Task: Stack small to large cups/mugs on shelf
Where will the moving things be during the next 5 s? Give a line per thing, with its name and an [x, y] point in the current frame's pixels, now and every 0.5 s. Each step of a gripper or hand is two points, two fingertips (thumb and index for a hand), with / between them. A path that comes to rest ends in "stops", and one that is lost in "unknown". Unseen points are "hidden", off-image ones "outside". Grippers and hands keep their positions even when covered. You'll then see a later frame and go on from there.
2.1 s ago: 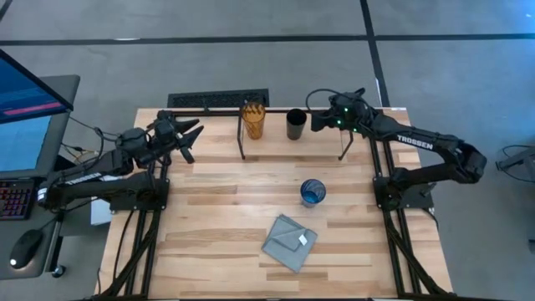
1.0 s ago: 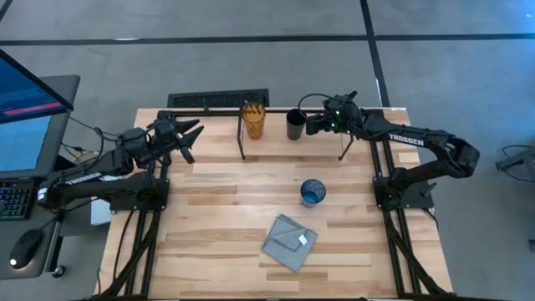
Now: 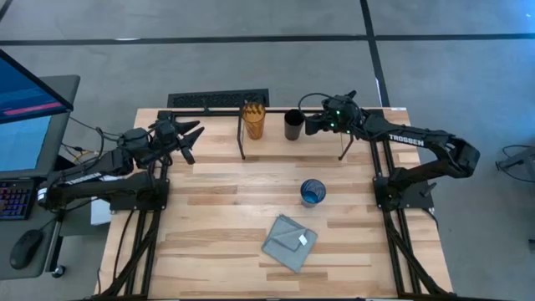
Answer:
robot's right gripper: [305, 118]/[308, 117] [305, 117]/[308, 116] [304, 114]/[307, 112] [312, 128]/[314, 124] [321, 161]/[323, 157] [324, 170]/[325, 165] [320, 179]/[322, 174] [315, 186]/[317, 182] [311, 176]/[313, 172] [312, 185]/[313, 181] [312, 186]/[314, 182]

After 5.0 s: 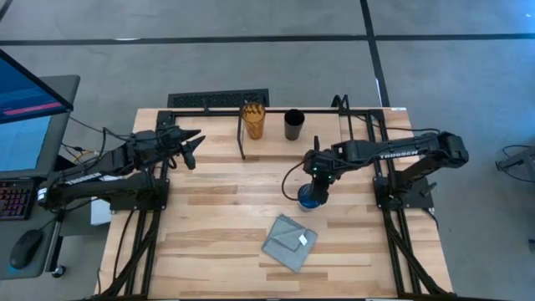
blue translucent cup: [310, 197] [310, 197] [309, 197] [309, 190] [312, 173] [326, 137] [331, 118] [330, 121] stops
robot's right gripper: [312, 186]/[314, 182] [313, 186]/[314, 182] [309, 190]/[311, 186] [309, 186]/[309, 186] [314, 164]/[314, 164] [332, 128]/[332, 128] [338, 109]/[338, 109] [335, 115]/[335, 115] stops

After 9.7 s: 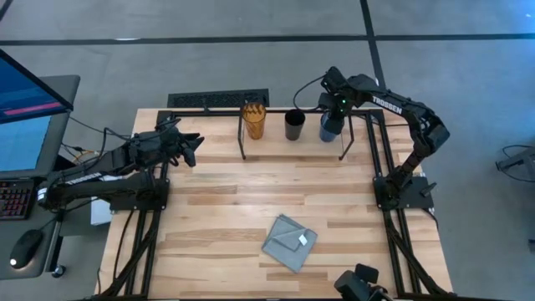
robot's left gripper: [201, 134]/[204, 137] [201, 134]/[204, 137] [201, 134]/[204, 137] [201, 134]/[204, 137] [201, 134]/[204, 137] [201, 134]/[204, 137] [200, 134]/[204, 138] [200, 135]/[204, 138] [200, 135]/[204, 138] [193, 127]/[198, 129] [196, 121]/[200, 125]
robot's right gripper: [331, 119]/[333, 116] [331, 119]/[332, 114] [332, 117]/[334, 111] [334, 119]/[335, 114] [334, 119]/[336, 114] [333, 120]/[335, 114] [332, 122]/[335, 114] [331, 117]/[334, 109] [334, 112]/[337, 104] [334, 82]/[340, 74] [359, 78]/[366, 69]

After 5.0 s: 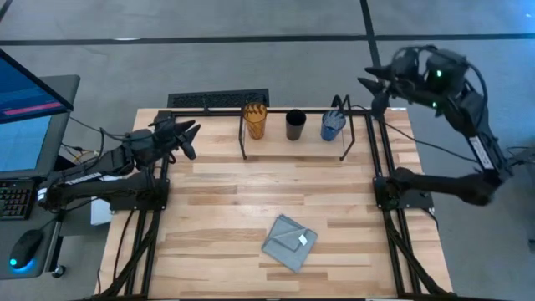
robot's left gripper: [196, 121]/[200, 125] [193, 117]/[198, 121] [187, 109]/[192, 113] [169, 108]/[174, 111] [170, 113]/[175, 115] [172, 114]/[176, 116] [172, 114]/[176, 116] [172, 114]/[176, 117] [175, 114]/[179, 117] [177, 119]/[182, 121] [183, 123]/[187, 125]
robot's right gripper: [359, 78]/[366, 69] [361, 112]/[366, 103] [357, 113]/[363, 107] [368, 108]/[373, 103] [381, 109]/[387, 106] [382, 103]/[388, 101] [371, 109]/[377, 107] [362, 121]/[368, 118] [358, 123]/[363, 121] [356, 125]/[362, 122] [351, 128]/[357, 125]

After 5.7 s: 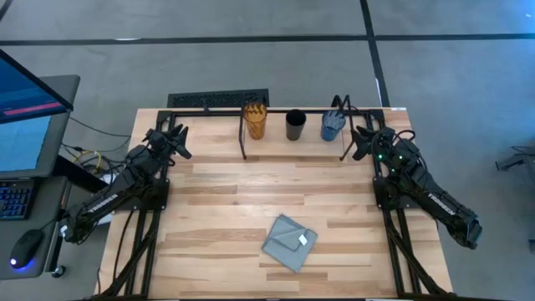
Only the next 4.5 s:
human hand: outside outside outside outside outside outside outside outside [2, 265]/[14, 252] [8, 257]/[23, 238]

